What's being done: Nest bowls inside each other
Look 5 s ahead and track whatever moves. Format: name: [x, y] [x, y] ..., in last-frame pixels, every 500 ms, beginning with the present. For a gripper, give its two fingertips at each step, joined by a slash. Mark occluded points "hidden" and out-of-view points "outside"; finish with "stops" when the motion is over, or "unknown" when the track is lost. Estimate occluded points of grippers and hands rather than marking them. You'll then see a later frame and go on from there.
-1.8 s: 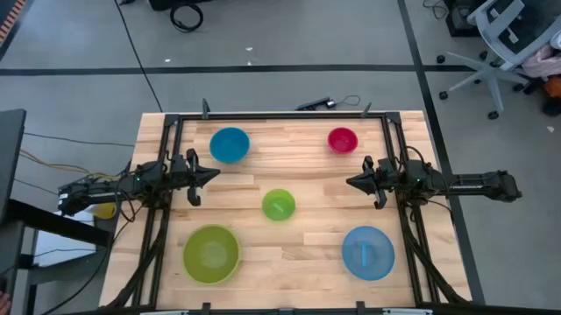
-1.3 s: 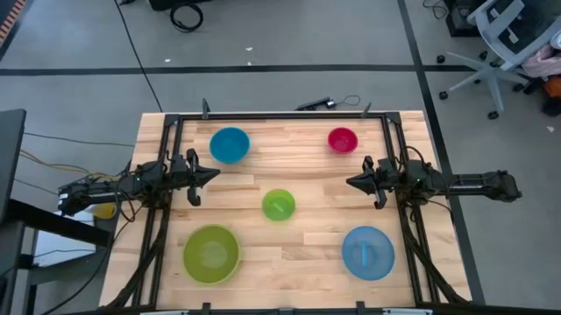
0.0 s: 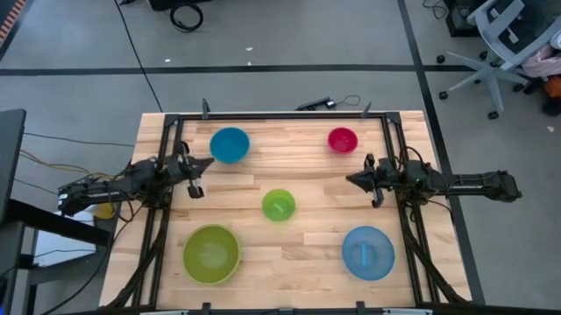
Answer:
translucent blue bowl: [368, 253] [368, 253] [368, 253] [368, 253] [350, 238] [315, 210] [283, 167] [256, 163] [226, 191] [215, 226] [210, 251]
robot's left gripper: [214, 159]/[214, 159] [203, 140]/[203, 140] [220, 163]/[220, 164] [219, 177]/[221, 184] [223, 182]/[226, 192] [240, 177]/[243, 185] [247, 150]/[254, 159] [243, 142]/[250, 148] [217, 171]/[217, 172] [205, 223]/[205, 224] [203, 225]/[206, 236]
robot's right gripper: [345, 176]/[345, 175] [353, 149]/[353, 149] [346, 184]/[347, 183] [362, 225]/[366, 218] [368, 232]/[372, 224] [337, 203]/[337, 203] [303, 152]/[304, 152] [281, 140]/[283, 139] [261, 146]/[266, 139] [258, 148]/[265, 142] [252, 147]/[260, 144]

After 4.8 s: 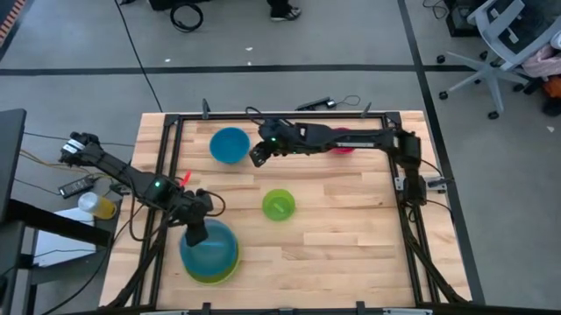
teal bowl: [230, 145] [230, 145] [230, 145] [230, 145] [231, 146] [229, 147] [225, 147] [226, 146] [226, 146] [215, 174] [205, 224]
robot's left gripper: [204, 226]/[205, 231] [201, 224]/[205, 238] [197, 197]/[205, 208] [213, 164]/[218, 177] [214, 158]/[217, 168] [214, 159]/[217, 169] [220, 156]/[223, 166] [232, 156]/[233, 165] [232, 161]/[233, 167] [215, 177]/[215, 177] [191, 253]/[190, 254]
robot's right gripper: [255, 148]/[262, 144] [248, 141]/[255, 139] [249, 136]/[256, 135] [244, 155]/[249, 150] [238, 158]/[239, 149] [243, 162]/[242, 153] [245, 163]/[244, 154] [249, 143]/[251, 135] [255, 135]/[259, 128] [262, 136]/[267, 131] [286, 142]/[291, 136]

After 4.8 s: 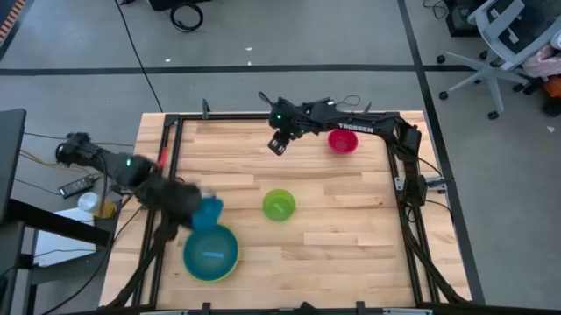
teal bowl: [204, 214] [205, 240] [207, 245] stops
small green bowl: [279, 205] [279, 205] [279, 205] [279, 205] [279, 205] [282, 203] [274, 197] [269, 194] [265, 191] [247, 196] [213, 236]
robot's left gripper: [194, 229]/[194, 229] [197, 260]/[196, 263] [210, 258]/[209, 268] [221, 206]/[226, 214] [229, 193]/[237, 200] [231, 193]/[238, 199] [244, 187]/[250, 194] [255, 183]/[260, 190] [253, 178]/[253, 178] [240, 183]/[240, 183] [206, 226]/[206, 226]
robot's right gripper: [275, 139]/[280, 133] [291, 146]/[296, 140] [305, 146]/[311, 138] [302, 181]/[306, 174] [287, 188]/[292, 181] [289, 200]/[292, 195] [279, 182]/[279, 182] [277, 180]/[277, 179] [271, 179]/[272, 178] [260, 182]/[263, 175] [280, 157]/[288, 149]

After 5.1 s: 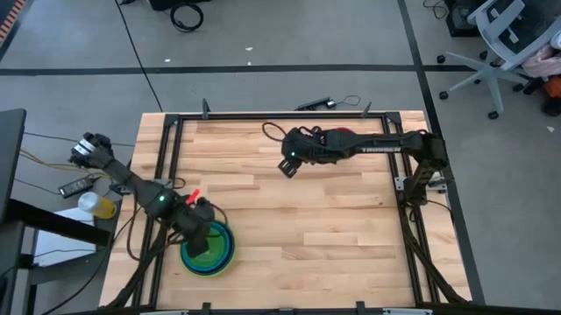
small pink bowl: [343, 140] [343, 140] [341, 142] [340, 144] [340, 143] [341, 143] [290, 178] [236, 214] [214, 236] [210, 245] [209, 246]
robot's left gripper: [203, 232]/[203, 232] [203, 232]/[209, 241] [199, 229]/[207, 242] [199, 230]/[207, 240] [201, 228]/[208, 237] [200, 225]/[207, 234] [193, 213]/[199, 222] [189, 205]/[195, 215] [192, 202]/[198, 212] [193, 202]/[200, 210] [198, 197]/[205, 206]
robot's right gripper: [288, 155]/[296, 147] [314, 151]/[320, 143] [330, 144]/[337, 138] [331, 158]/[337, 153] [327, 150]/[333, 145] [329, 155]/[334, 151] [292, 186]/[293, 185] [235, 230]/[235, 229] [211, 256]/[211, 254] [216, 256]/[218, 240] [228, 243]/[230, 232]

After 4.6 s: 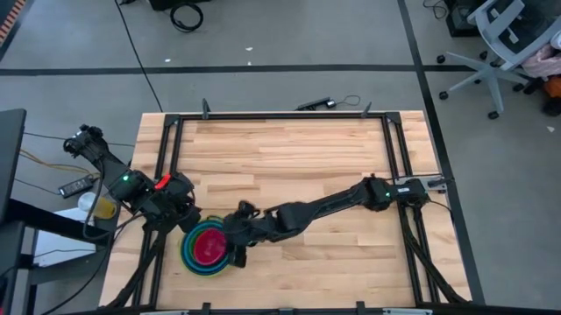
robot's left gripper: [195, 201]/[201, 210] [198, 197]/[205, 205] [197, 196]/[204, 205] [218, 178]/[220, 183] [235, 163]/[235, 163] [217, 174]/[217, 174] [210, 173]/[210, 173] [216, 178]/[216, 178] [219, 181]/[219, 181] stops
robot's right gripper: [220, 246]/[224, 229] [224, 249]/[226, 238] [230, 247]/[232, 237] [260, 194]/[261, 188] [317, 165]/[317, 164] [337, 170]/[337, 170] [349, 173]/[349, 173] stops

